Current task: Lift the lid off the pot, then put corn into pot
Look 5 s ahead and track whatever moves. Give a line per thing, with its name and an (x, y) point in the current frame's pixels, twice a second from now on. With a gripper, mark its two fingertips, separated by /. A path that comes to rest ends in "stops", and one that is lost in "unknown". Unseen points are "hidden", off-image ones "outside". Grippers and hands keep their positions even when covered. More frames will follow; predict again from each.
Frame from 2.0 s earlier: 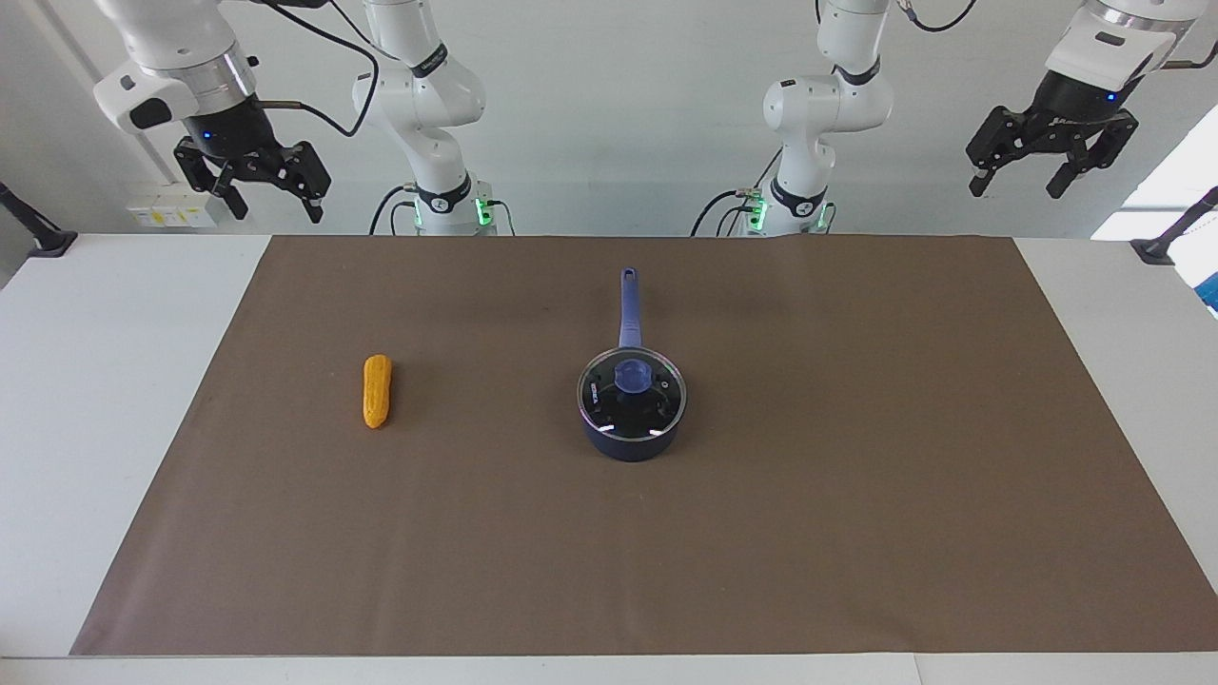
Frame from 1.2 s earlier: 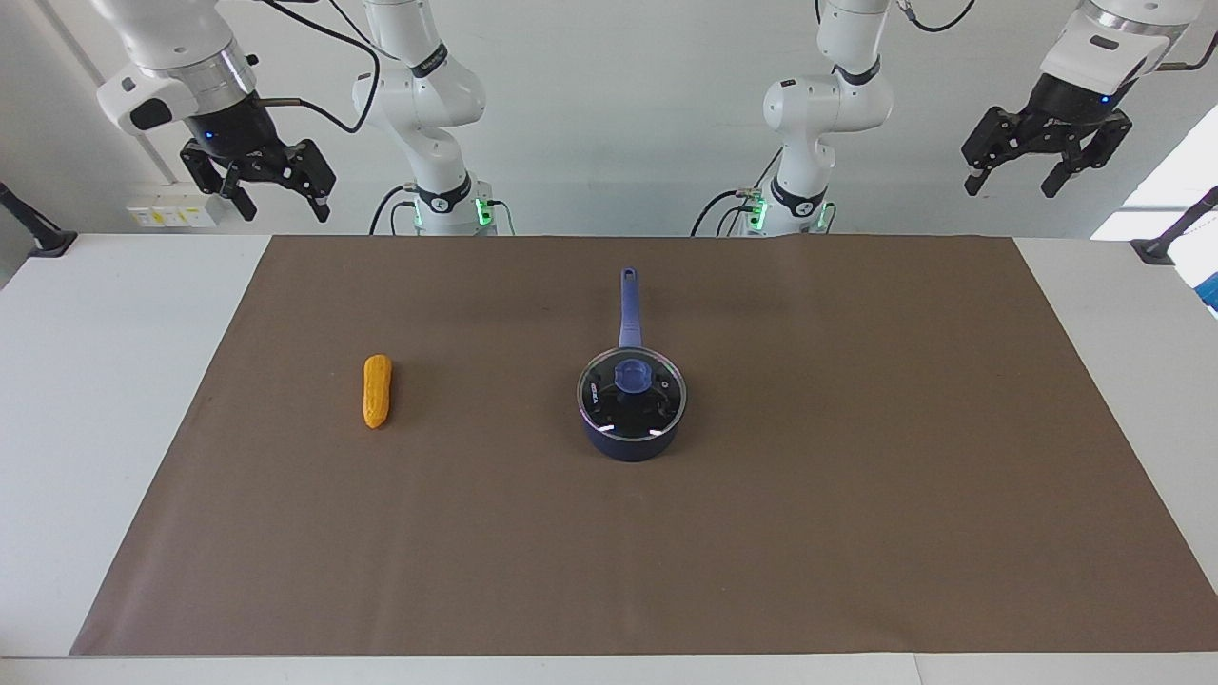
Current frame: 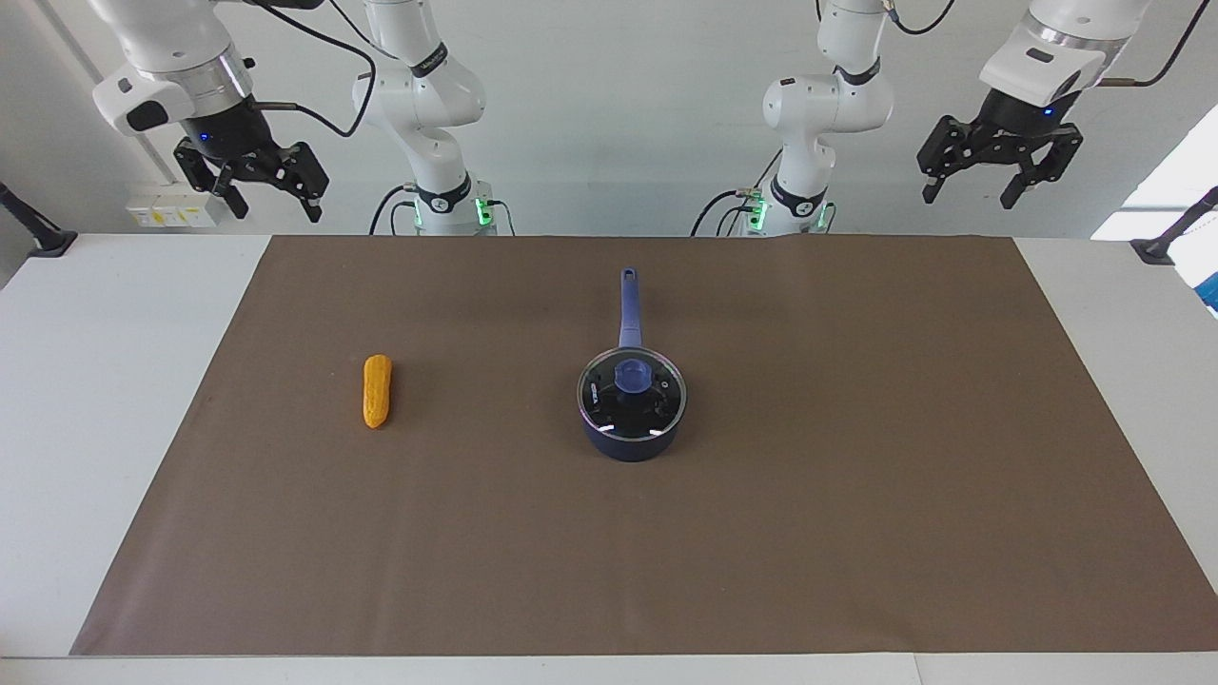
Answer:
yellow corn cob: (377, 390) (377, 390) (377, 390) (377, 390) (377, 390) (375, 392) (377, 395) (351, 379) (330, 339) (362, 339) (449, 343)
glass lid with blue knob: (632, 392) (632, 392) (632, 392) (632, 392) (632, 392) (632, 392) (632, 392) (632, 391) (639, 374) (699, 375) (810, 403)
robot's left gripper: (936, 198)/(1009, 202) (788, 251)/(856, 258) (689, 316)/(750, 322) (622, 359)/(681, 360) (604, 385)/(660, 386) (611, 390)/(653, 389) (610, 387)/(651, 385) (614, 388)/(649, 386) (622, 365)/(659, 363) (682, 367)/(719, 362) (797, 402)/(833, 401)
robot's right gripper: (245, 214)/(313, 217) (276, 285)/(339, 288) (330, 368)/(387, 369) (353, 385)/(406, 381) (348, 389)/(397, 384) (363, 390)/(388, 387) (370, 392)/(391, 390) (344, 370)/(368, 370) (324, 327)/(349, 327) (356, 327)/(381, 329) (450, 333)/(474, 336)

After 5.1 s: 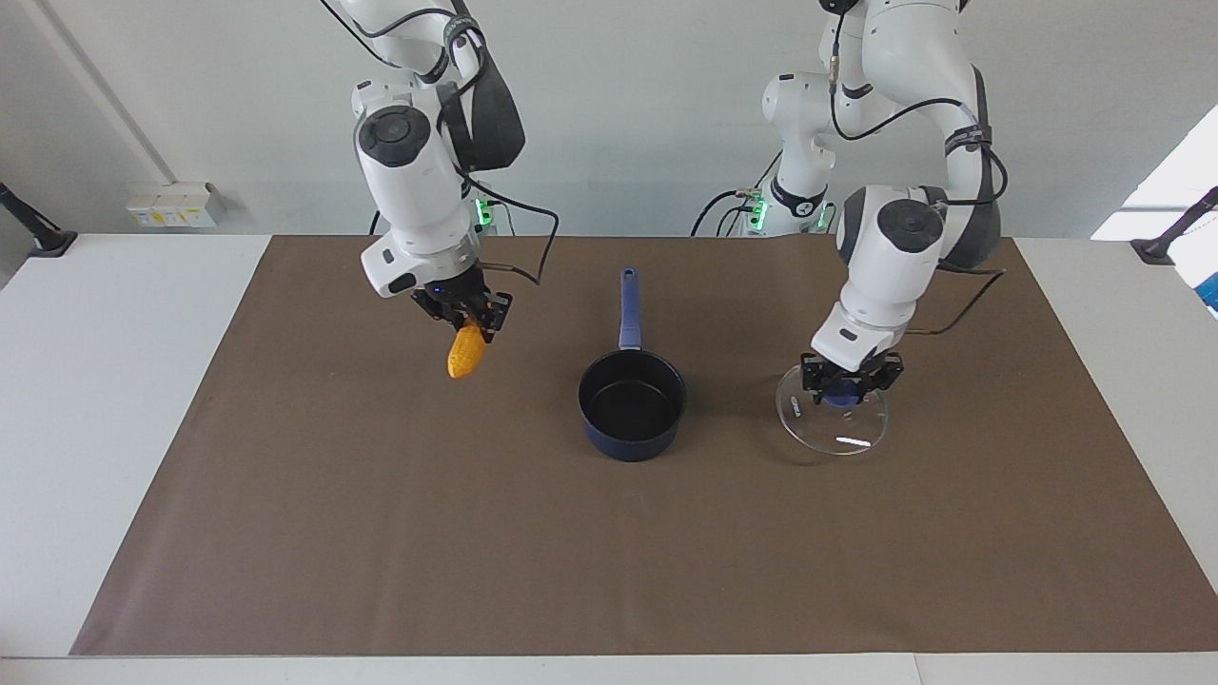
yellow corn cob: (468, 344) (579, 372) (632, 402) (635, 403) (626, 402) (624, 403) (622, 403) (623, 404) (649, 416) stops
glass lid with blue knob: (834, 409) (916, 408) (916, 420) stops
robot's left gripper: (821, 401)/(857, 401) (904, 400)/(941, 405) (905, 414)/(941, 419) (901, 415)/(936, 421) (895, 412)/(951, 422) (935, 344)/(1002, 353) (956, 271)/(1031, 277) (970, 235)/(1047, 241) stops
robot's right gripper: (467, 334)/(490, 338) (576, 361)/(598, 367) (635, 394)/(657, 400) (630, 394)/(651, 400) (623, 391)/(644, 398) (622, 393)/(642, 400) (619, 393)/(640, 400) (619, 395)/(639, 402) (605, 384)/(654, 401) (576, 365)/(629, 380) (477, 339)/(536, 350)

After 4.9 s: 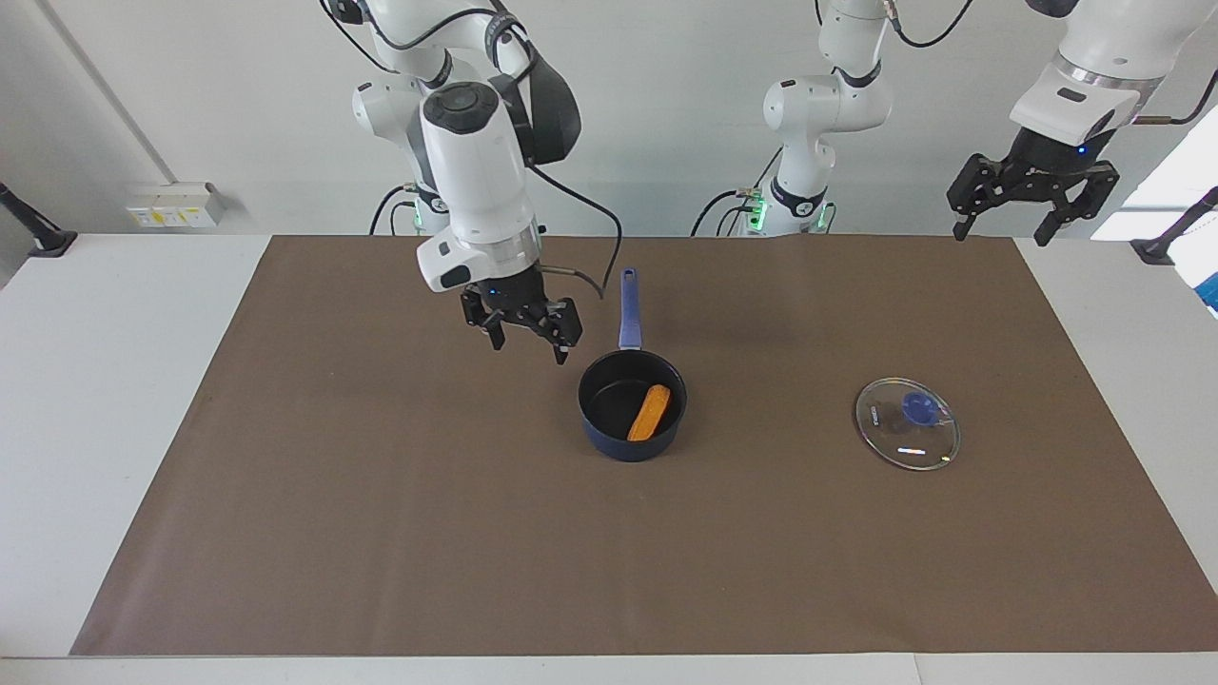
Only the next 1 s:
robot's right gripper: (504, 348)/(562, 361) (363, 293)/(427, 298) (289, 237)/(355, 239)

